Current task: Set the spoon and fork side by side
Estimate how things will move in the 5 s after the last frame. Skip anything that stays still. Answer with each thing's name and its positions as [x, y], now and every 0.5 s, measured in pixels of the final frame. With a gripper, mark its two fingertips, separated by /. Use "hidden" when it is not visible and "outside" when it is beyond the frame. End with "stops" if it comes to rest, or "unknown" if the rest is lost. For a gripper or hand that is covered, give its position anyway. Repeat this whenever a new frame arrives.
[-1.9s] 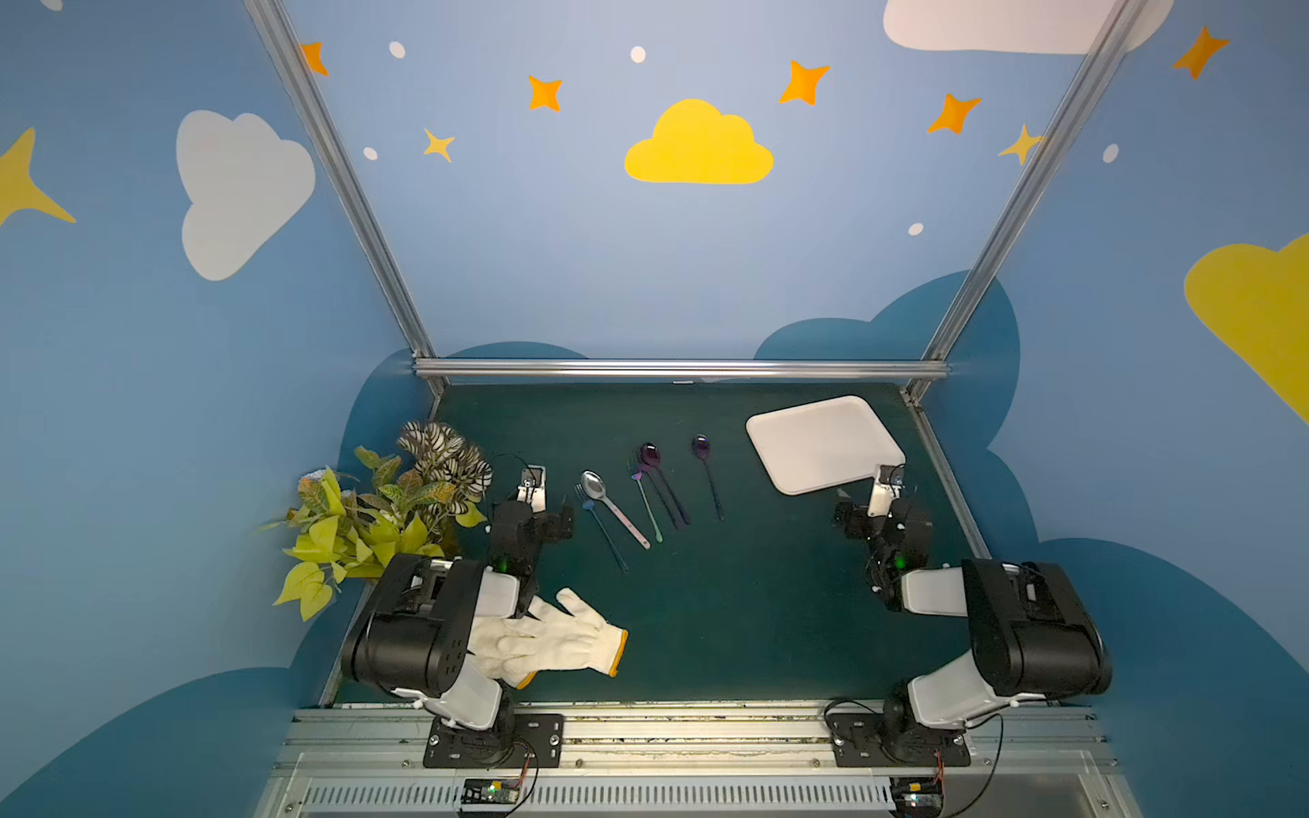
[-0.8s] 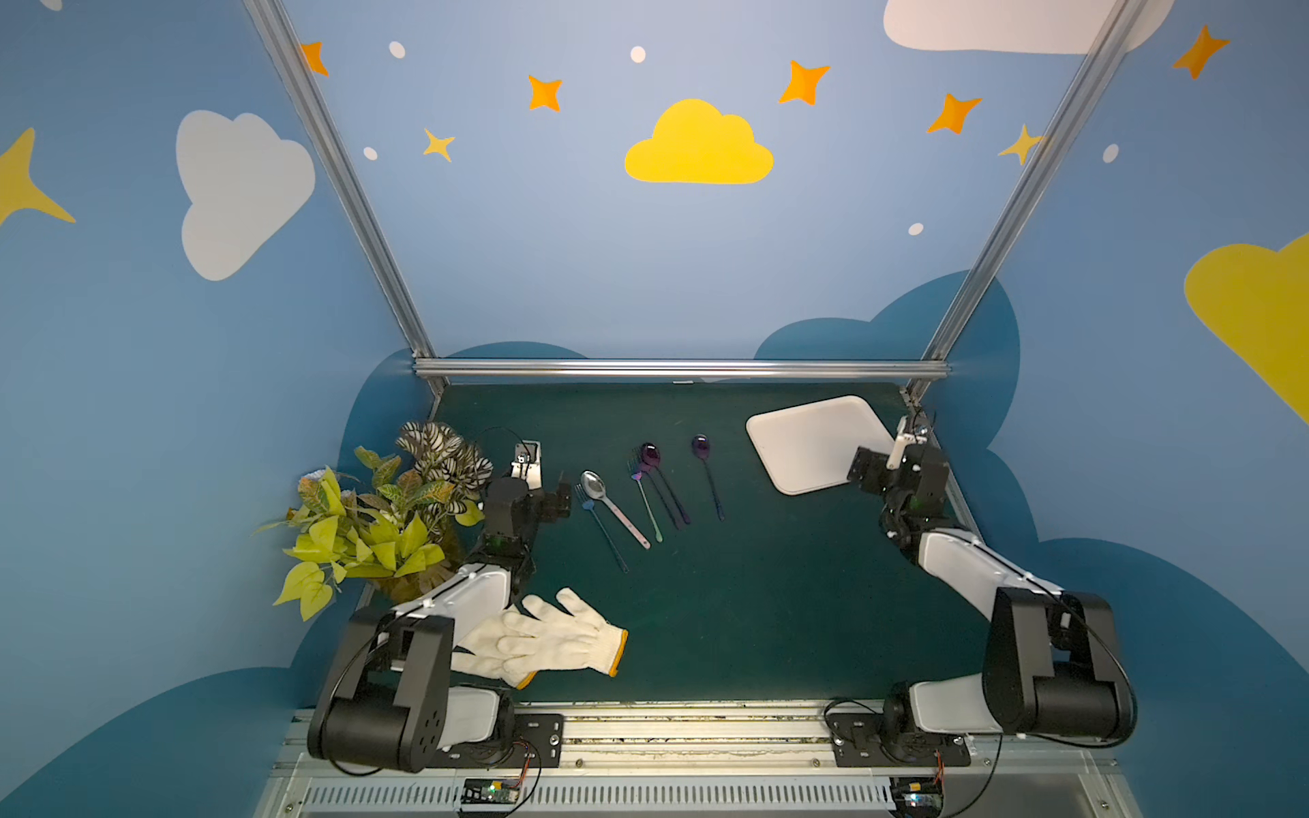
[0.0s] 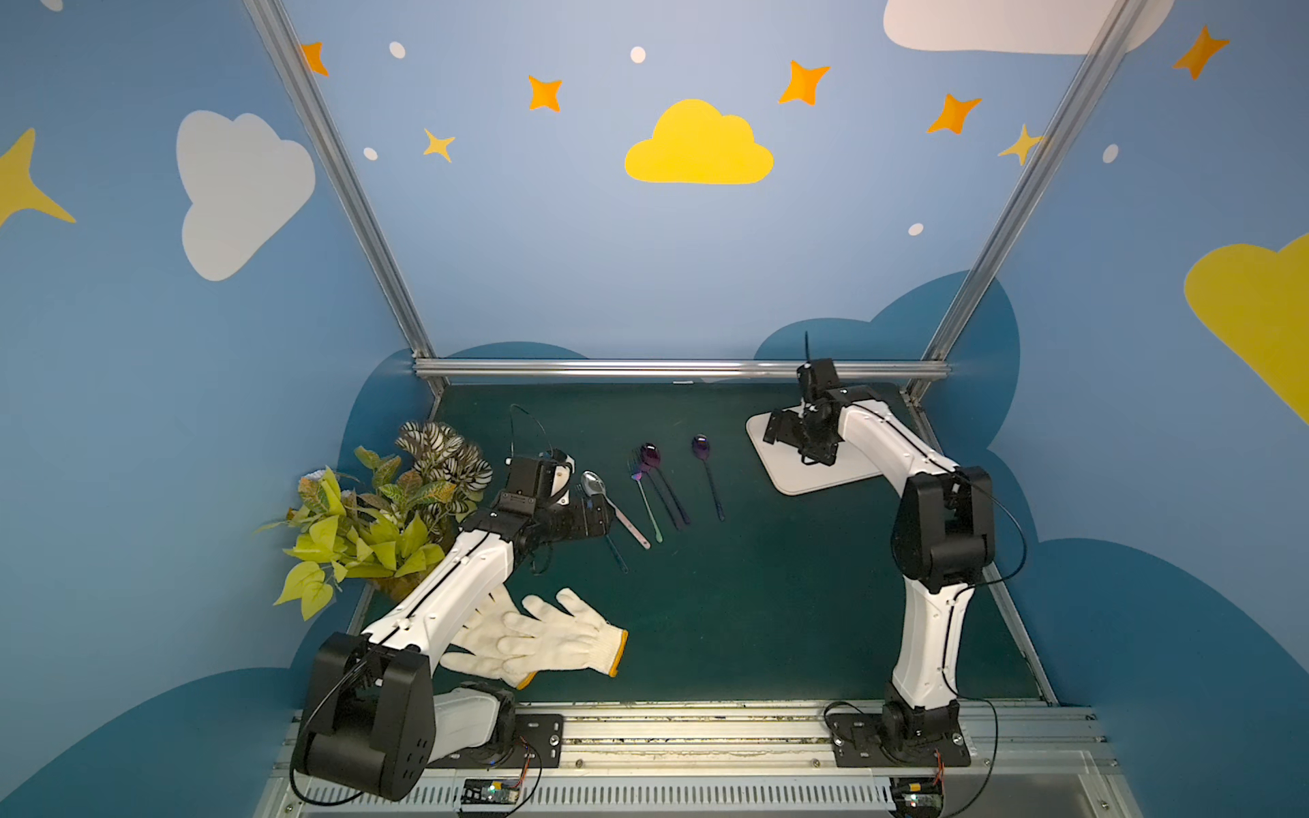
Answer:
white tray: [824, 444] [825, 444] [826, 446] [833, 489] [794, 546] [751, 580] [742, 587] [742, 587] [742, 587] [749, 605] [751, 607]
robot's left gripper: [567, 520]/[611, 512] [567, 521]/[611, 513] [559, 517]/[605, 510] [551, 528]/[599, 525] [529, 538]/[580, 535] [521, 544]/[574, 543] [524, 550]/[576, 547] [585, 581]/[630, 577] [572, 576]/[620, 576] [554, 572]/[604, 577] [550, 580]/[601, 574]
robot's right gripper: [771, 439]/[811, 454] [765, 480]/[787, 478] [776, 486]/[781, 485] [778, 518]/[779, 518] [727, 587]/[728, 587] [669, 631]/[670, 630] [648, 624]/[679, 617] [762, 526]/[803, 537] [709, 518]/[748, 515] [720, 543]/[759, 540] [728, 519]/[767, 514]

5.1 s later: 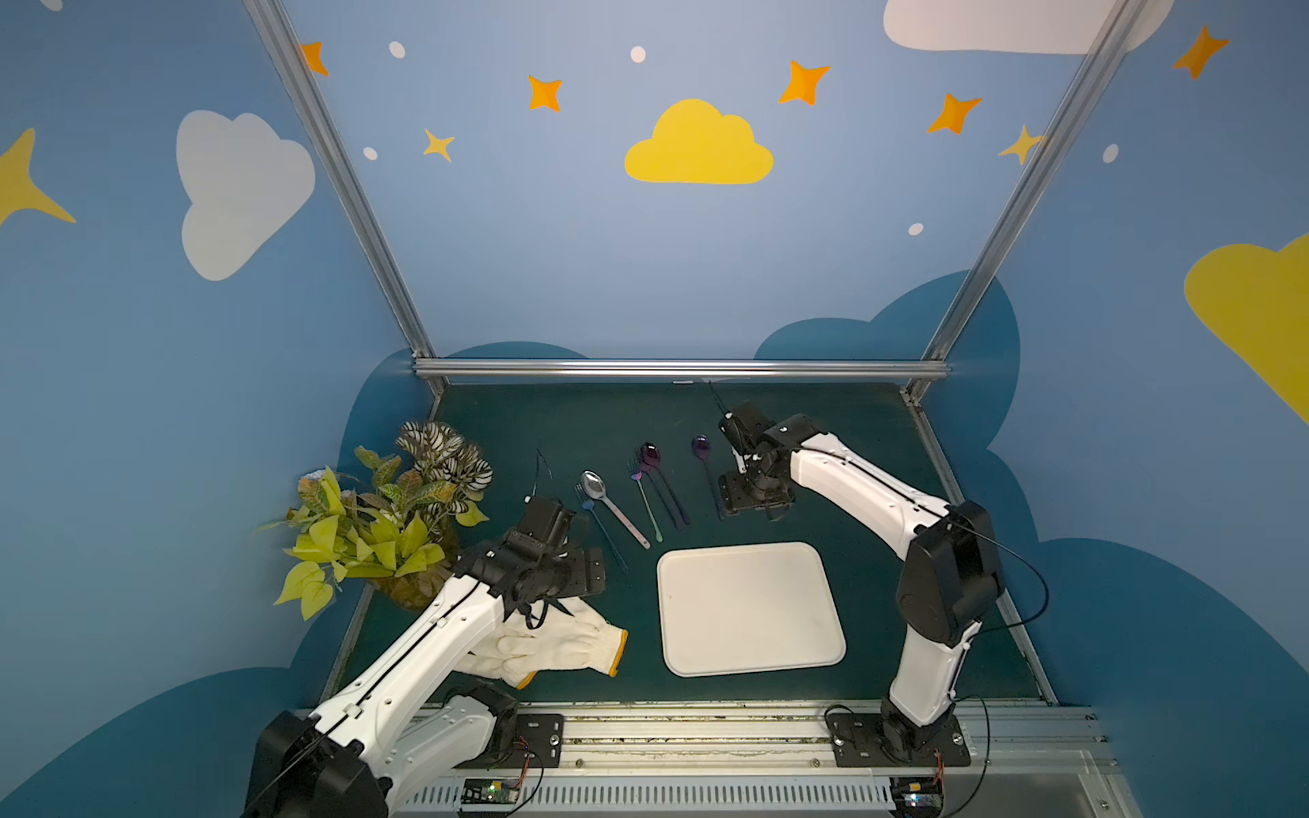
dark purple fork: [657, 491] [657, 491] [657, 491] [657, 491] [657, 489] [659, 485] [667, 474] [694, 552] [679, 611] stops
robot's left gripper: [552, 580]/[601, 572] [537, 567]/[590, 562] [529, 573]/[582, 570] stops
robot's right gripper: [729, 507]/[765, 501] [659, 471]/[675, 464] [655, 486]/[667, 481] [647, 489]/[659, 484] [646, 487]/[657, 482] [654, 482]/[655, 482] [659, 455]/[660, 455] [692, 556]/[693, 556] [676, 605]/[678, 605] stops

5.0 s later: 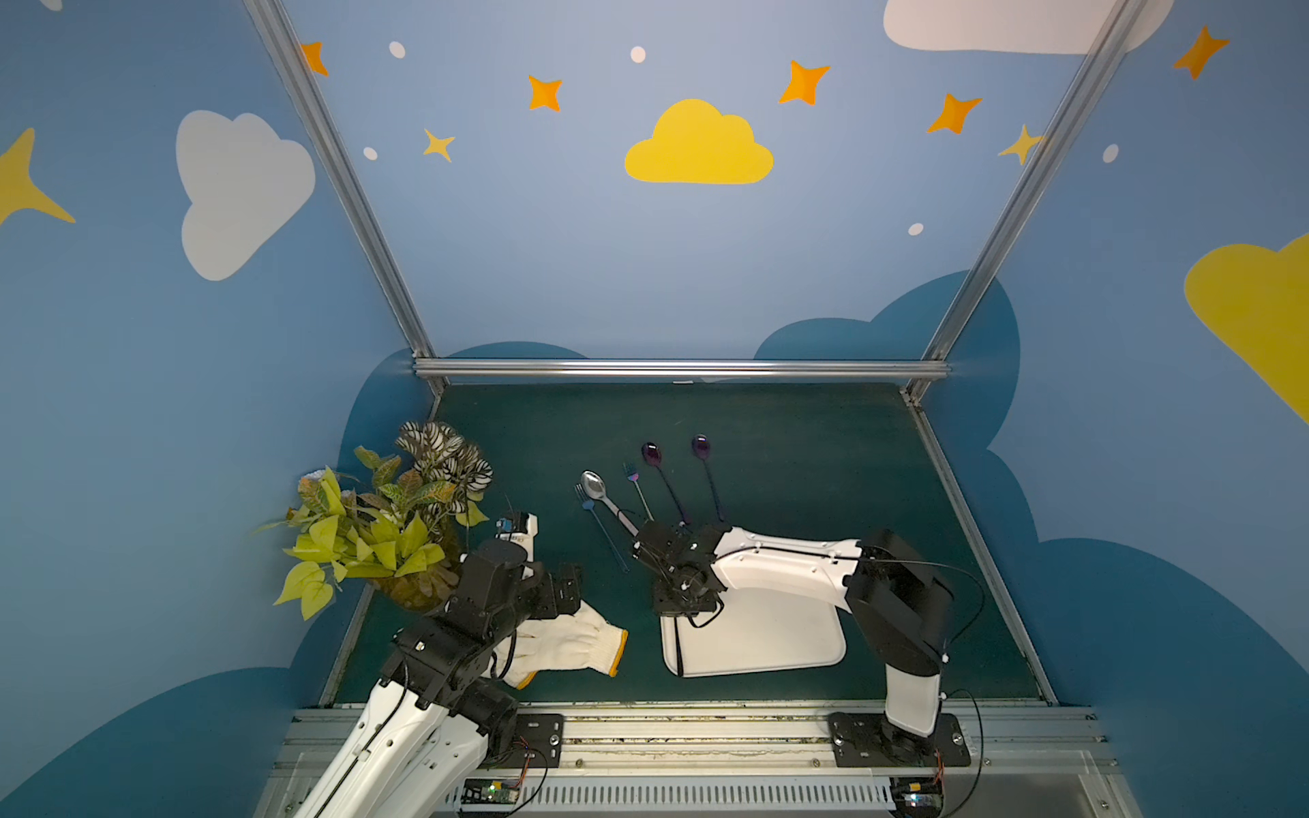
robot's right gripper: [673, 606]/[675, 606] [671, 600]/[672, 600] [669, 601]/[670, 601] [663, 599]/[668, 600] [663, 600]/[675, 601] [680, 598]/[701, 598] [688, 506]/[713, 502] [699, 475]/[719, 471] [701, 472]/[716, 470] [708, 471]/[710, 471] [713, 456]/[714, 456]

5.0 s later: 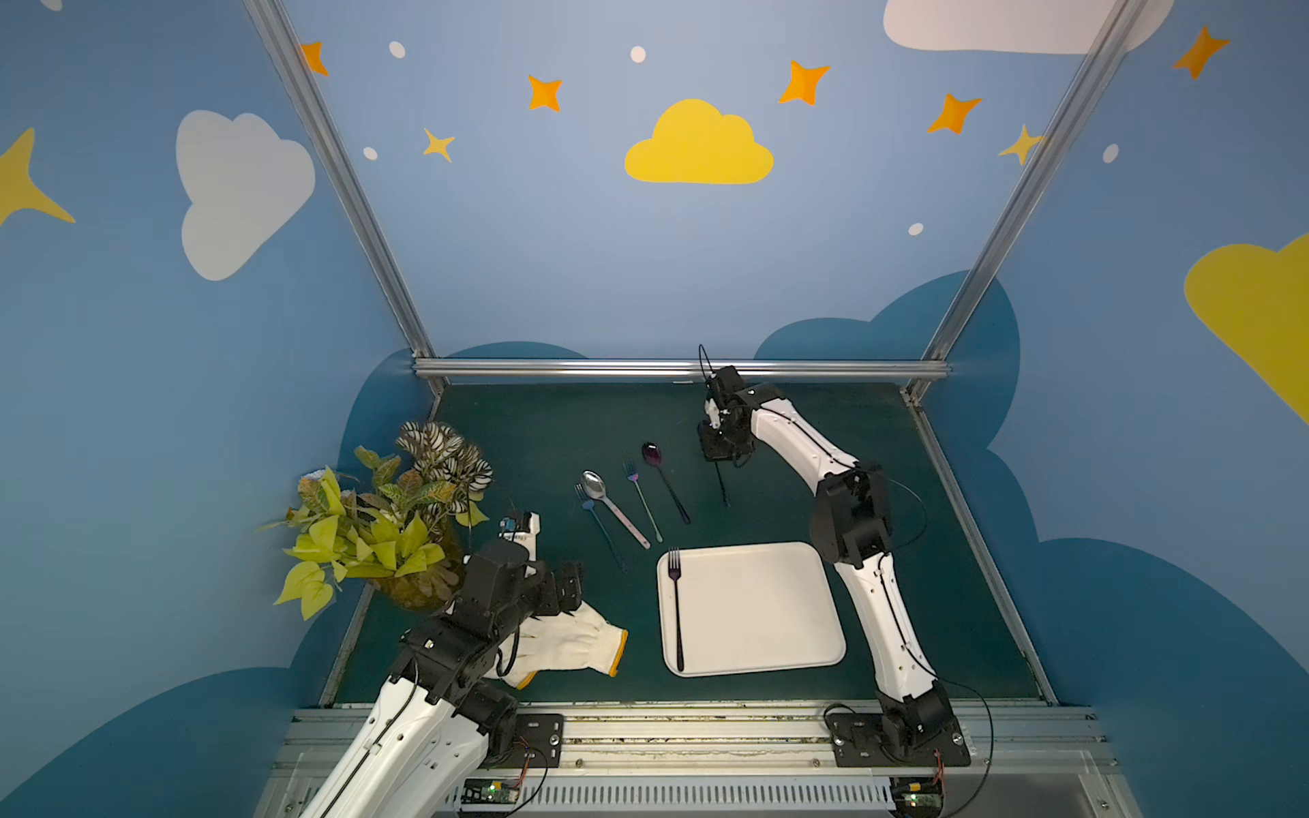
dark purple spoon: [716, 454] [731, 467] [707, 593] [698, 601] stops
robot's right gripper: [713, 456]/[714, 456] [732, 470]/[733, 470] [706, 593]/[708, 593] [696, 597]/[698, 597] [697, 596]/[699, 596] [695, 597]/[699, 597] [688, 596]/[708, 596] [692, 516]/[715, 513] [645, 483]/[662, 480] [631, 494]/[643, 491] [636, 491]/[639, 490]

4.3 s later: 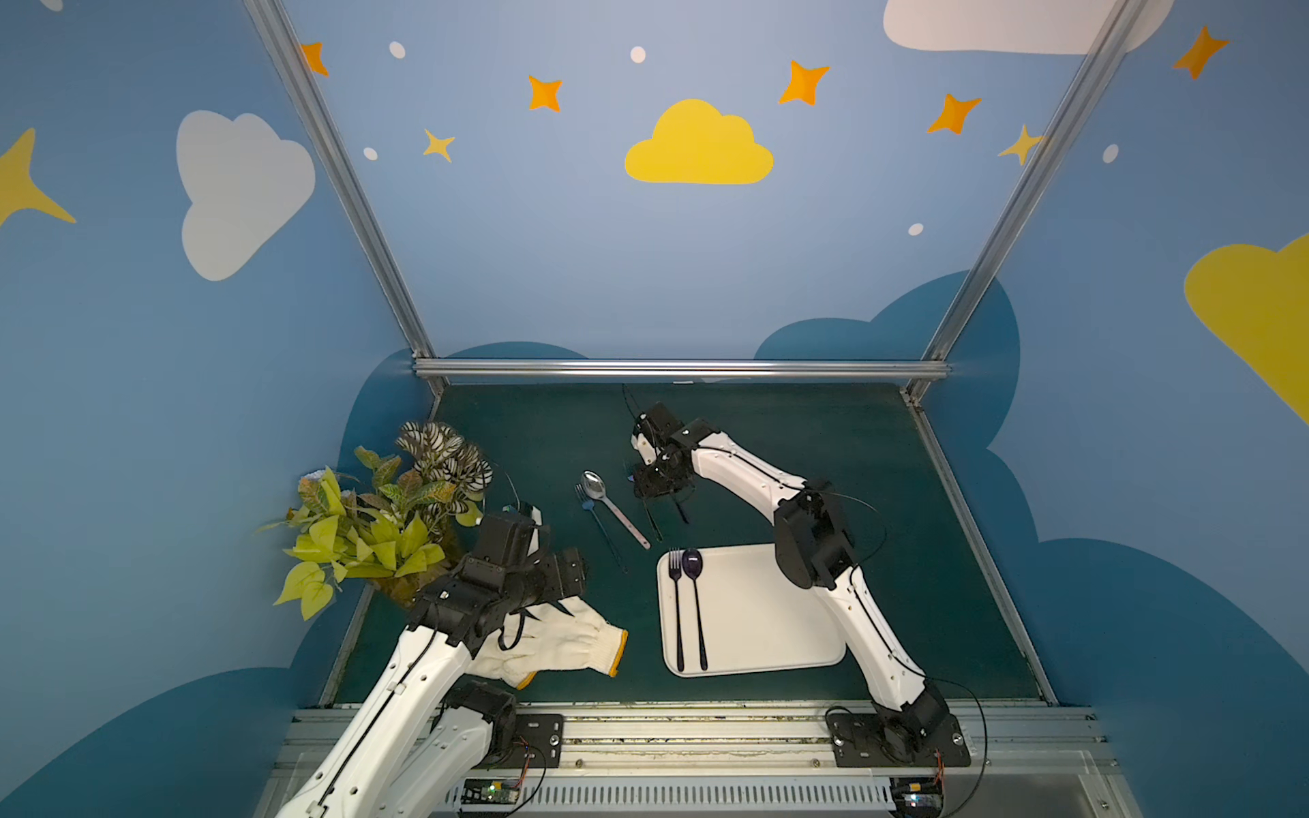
iridescent fork: [644, 501] [643, 494] [642, 486] [640, 479] [640, 481] [640, 481] [642, 479] [649, 466] [668, 438] [691, 421] [695, 415]
robot's left gripper: [534, 577]/[584, 566] [528, 578]/[579, 565] [522, 578]/[573, 566] [518, 579]/[569, 566] [519, 581]/[571, 569] [521, 581]/[572, 570] [521, 581]/[572, 570] [520, 580]/[571, 569] [544, 567]/[591, 559] [669, 494]/[686, 495] [717, 468]/[720, 466]
robot's right gripper: [635, 494]/[649, 490] [632, 493]/[639, 491] [635, 485]/[636, 485] [642, 426]/[642, 426] [636, 430]/[654, 429] [629, 475]/[645, 474] [634, 478]/[642, 478] [644, 473]/[644, 473] [668, 429]/[668, 429] [691, 429]/[691, 429] [695, 421]/[695, 421]

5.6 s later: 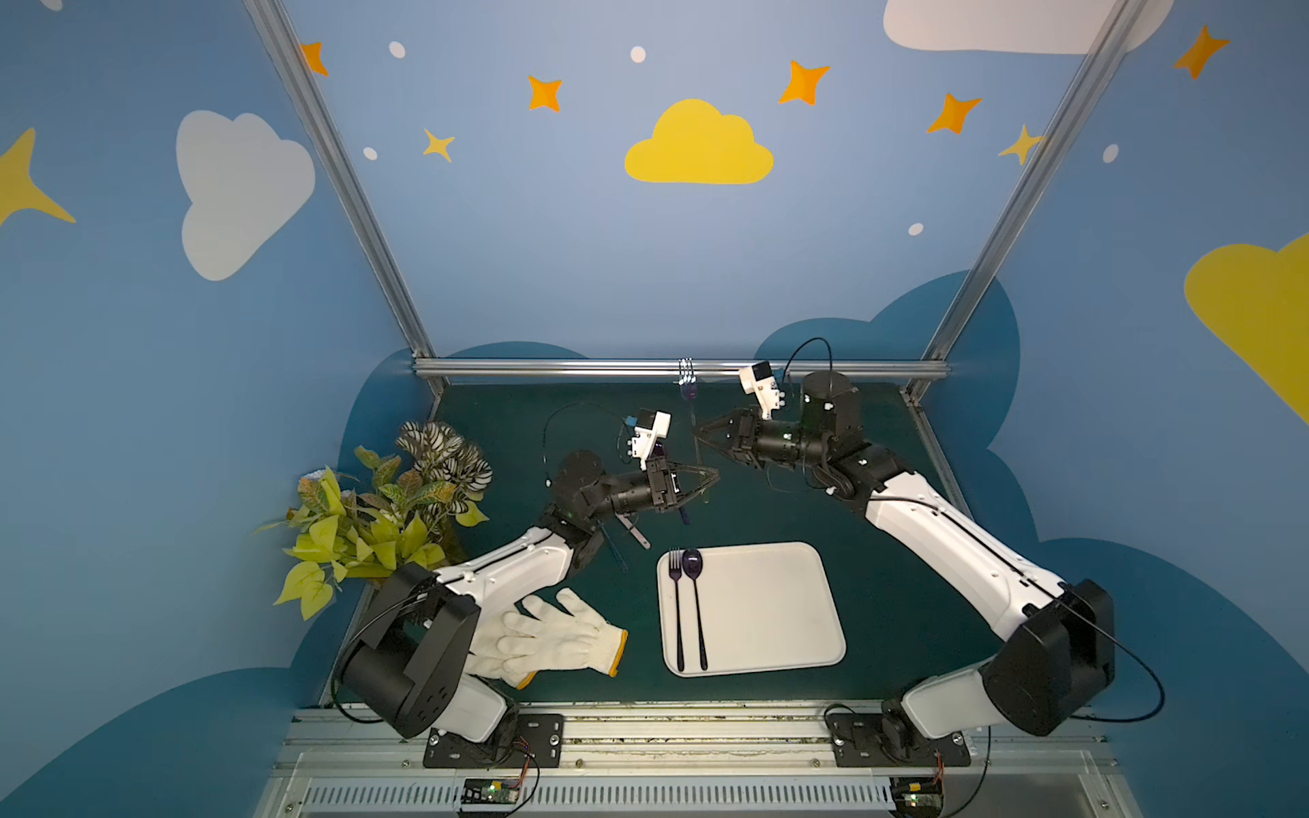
iridescent fork: [693, 415] [673, 450] [673, 456] [676, 459] [722, 478] [739, 590] [733, 604] stops
robot's left gripper: [716, 470]/[716, 470] [692, 503]/[692, 503] [690, 510]/[690, 510] [690, 513]/[690, 513] [644, 516]/[676, 517] [576, 557]/[621, 559] [570, 571]/[615, 573] [569, 573]/[614, 576] [568, 573]/[614, 575] [566, 571]/[612, 574] [539, 571]/[589, 571]
robot's right gripper: [695, 429]/[697, 432] [683, 454]/[698, 457] [668, 461]/[682, 462] [668, 457]/[669, 457] [711, 465]/[712, 465] [733, 599]/[734, 599] [724, 598]/[725, 598] [726, 594]/[726, 594] [731, 591]/[736, 592] [730, 591]/[744, 591] [716, 595]/[735, 592]

